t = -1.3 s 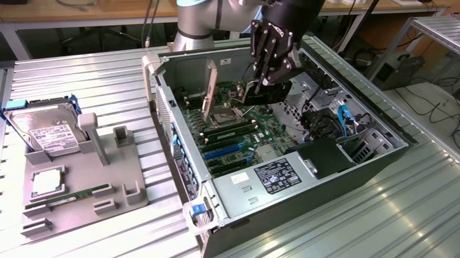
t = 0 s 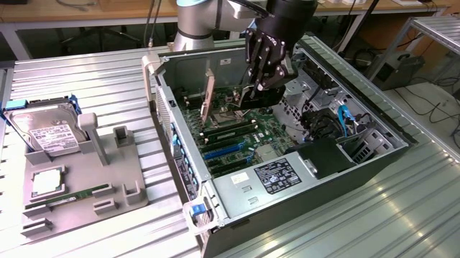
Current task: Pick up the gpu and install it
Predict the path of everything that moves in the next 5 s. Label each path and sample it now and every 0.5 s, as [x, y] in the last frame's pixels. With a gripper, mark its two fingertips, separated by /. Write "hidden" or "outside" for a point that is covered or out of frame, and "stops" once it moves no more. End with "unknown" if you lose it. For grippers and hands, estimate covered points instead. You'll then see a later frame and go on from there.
graphics card with metal bracket: [247, 97] [247, 99] [246, 100] [245, 102] [244, 106] [241, 113] [238, 120] [236, 124] [234, 128] [232, 132] [230, 134]
gripper: [252, 91]/[256, 97] [252, 91]/[256, 97] [251, 93]/[255, 99] [251, 95]/[255, 101] [250, 98]/[254, 104] [244, 110]/[248, 116] [242, 116]/[245, 121] [238, 121]/[241, 127] [237, 124]/[240, 129] [234, 125]/[237, 131] [233, 127]/[237, 133]

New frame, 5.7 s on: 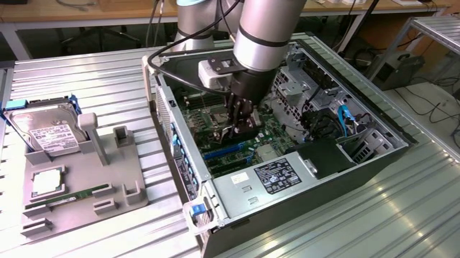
gripper: [231, 131]/[234, 137] [230, 134]/[233, 140] [229, 135]/[232, 141] [228, 135]/[231, 140] [228, 136]/[231, 141] [227, 136]/[231, 142] stops

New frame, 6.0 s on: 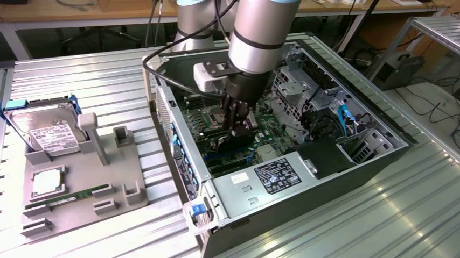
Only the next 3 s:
gripper: [227, 130]/[232, 138] [228, 131]/[230, 134] [227, 133]/[227, 134] [225, 136]/[225, 136] [224, 137]/[224, 137] [223, 137]/[224, 138] [224, 133]/[225, 133]

